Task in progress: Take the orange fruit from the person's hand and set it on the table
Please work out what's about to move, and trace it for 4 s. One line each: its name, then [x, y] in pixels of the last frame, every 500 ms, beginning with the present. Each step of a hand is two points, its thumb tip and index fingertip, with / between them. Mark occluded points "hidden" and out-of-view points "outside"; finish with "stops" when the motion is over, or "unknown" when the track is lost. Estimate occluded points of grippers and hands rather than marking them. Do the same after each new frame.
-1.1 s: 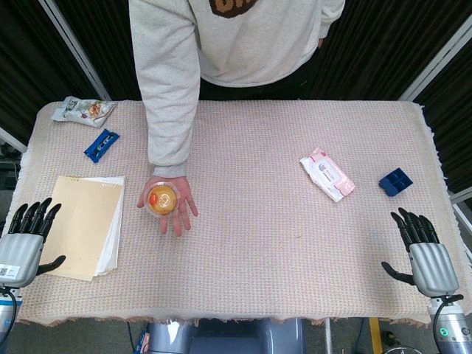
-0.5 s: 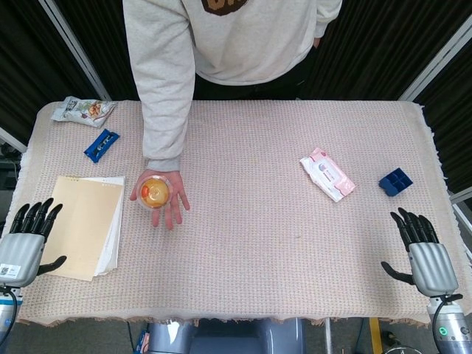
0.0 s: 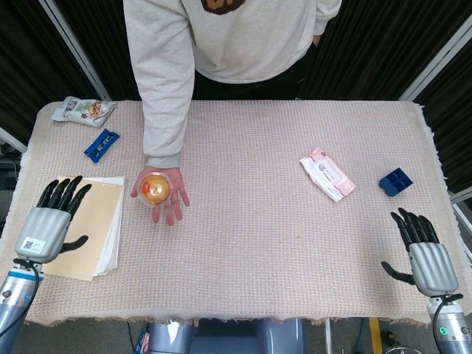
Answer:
orange fruit jelly cup: [156, 189] [157, 186] [159, 183] [162, 179] [152, 189] [131, 219] [140, 233] [148, 234] [148, 234]
left robot hand: [87, 237]/[91, 185] [124, 213]/[132, 170] [155, 201]/[165, 163] [158, 194]/[165, 162] [146, 206]/[154, 174] [124, 235]/[133, 204] [130, 246]/[141, 215] [117, 248]/[128, 201] [83, 246]/[82, 196]
person's outstretched hand: [132, 196]/[156, 222] [134, 194]/[157, 220] [135, 192]/[158, 217] [133, 190]/[157, 216] [135, 188]/[159, 214] stops

